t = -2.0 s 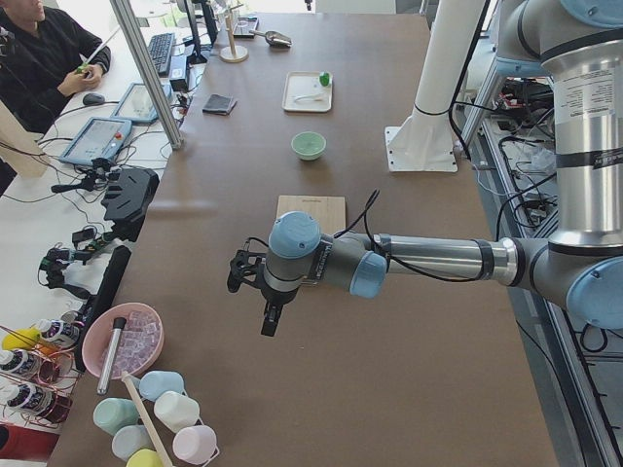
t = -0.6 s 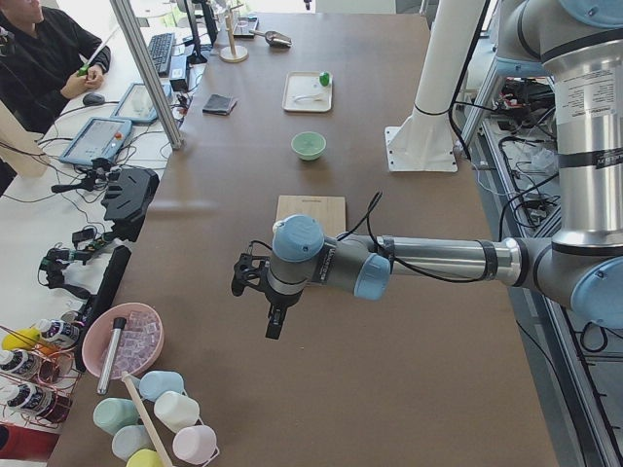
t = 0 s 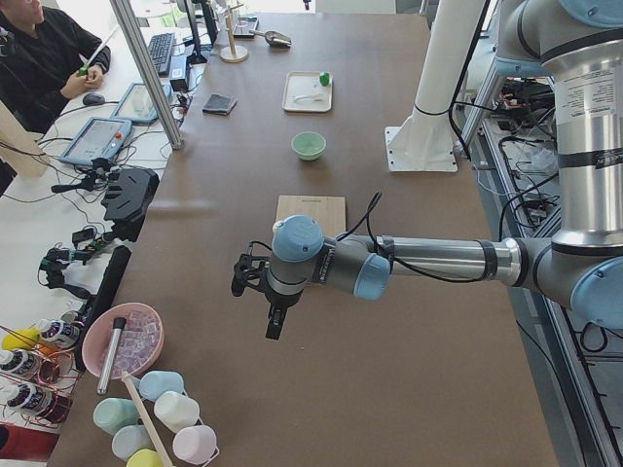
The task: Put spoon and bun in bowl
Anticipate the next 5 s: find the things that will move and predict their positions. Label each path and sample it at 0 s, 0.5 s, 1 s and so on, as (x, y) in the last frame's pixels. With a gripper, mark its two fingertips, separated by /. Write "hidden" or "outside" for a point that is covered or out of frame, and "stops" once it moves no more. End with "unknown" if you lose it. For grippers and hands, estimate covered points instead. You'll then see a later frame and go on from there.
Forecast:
left gripper: (272, 339)/(274, 333) (258, 309)/(262, 303) (250, 281)/(253, 275) (251, 259)/(255, 253) (252, 237)/(256, 232) (254, 219)/(258, 215) (257, 216)/(261, 212) (257, 217)/(262, 214) (257, 219)/(262, 216) (260, 222)/(264, 218) (268, 230)/(273, 223)
right gripper: (309, 11)/(309, 8) (302, 11)/(302, 8) (297, 18)/(297, 15) (299, 39)/(299, 36) (301, 61)/(301, 58) (302, 81)/(302, 78) (303, 97)/(303, 93) (303, 98)/(303, 94) (302, 96)/(302, 93) (300, 95)/(300, 91) (296, 95)/(296, 91)

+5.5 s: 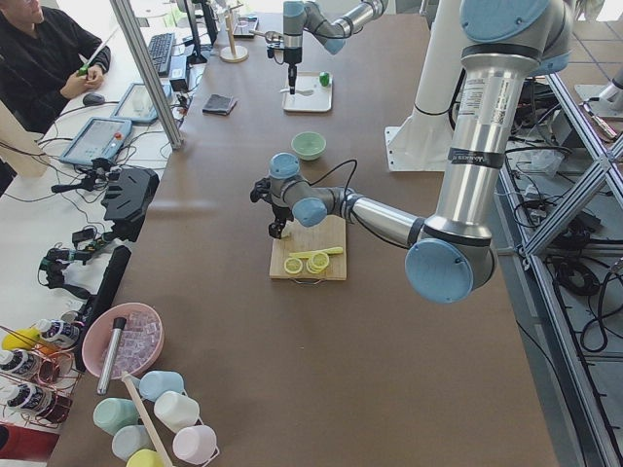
white spoon: (299, 92) (297, 94) (297, 99) (299, 112) (302, 126) (303, 137) (302, 140) (301, 143) stops
white bun: (281, 229) (278, 222) (275, 214) (272, 201) (270, 188) (271, 175) (286, 160) (301, 146) (310, 141) stops
left gripper: (275, 237)/(280, 227) (274, 229)/(279, 219) (273, 219)/(278, 210) (270, 205)/(275, 197) (268, 192)/(273, 184) (269, 179)/(275, 171) (285, 164)/(290, 156) (301, 149)/(305, 142) (310, 142)/(314, 134) (303, 146)/(306, 139) (279, 157)/(278, 151)
right gripper: (292, 94)/(292, 91) (290, 96)/(290, 92) (290, 101)/(290, 97) (292, 114)/(292, 110) (295, 127)/(295, 123) (296, 132)/(296, 128) (291, 114)/(291, 110) (286, 97)/(286, 93) (284, 81)/(284, 77) (290, 65)/(290, 61) (302, 40)/(302, 36)

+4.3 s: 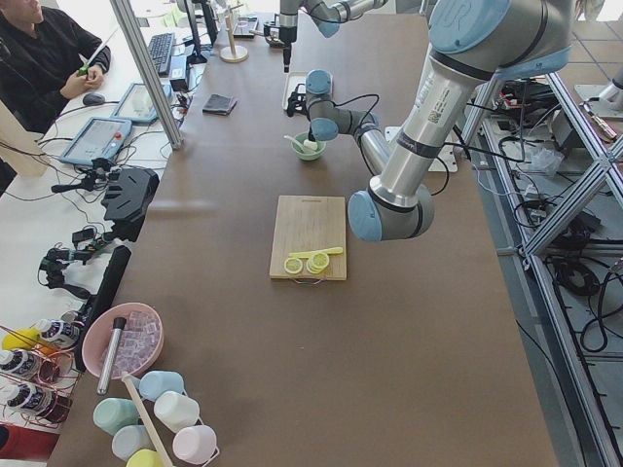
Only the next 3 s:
left gripper: (311, 143)/(314, 135) (286, 153)/(287, 147) (267, 189)/(267, 183) (251, 242)/(253, 236) (236, 295)/(238, 289) (238, 319)/(241, 313) (244, 335)/(247, 328)
right gripper: (286, 73)/(286, 69) (298, 48)/(298, 44) (305, 32)/(305, 29) (309, 23)/(309, 20) (313, 14)/(313, 11) stops

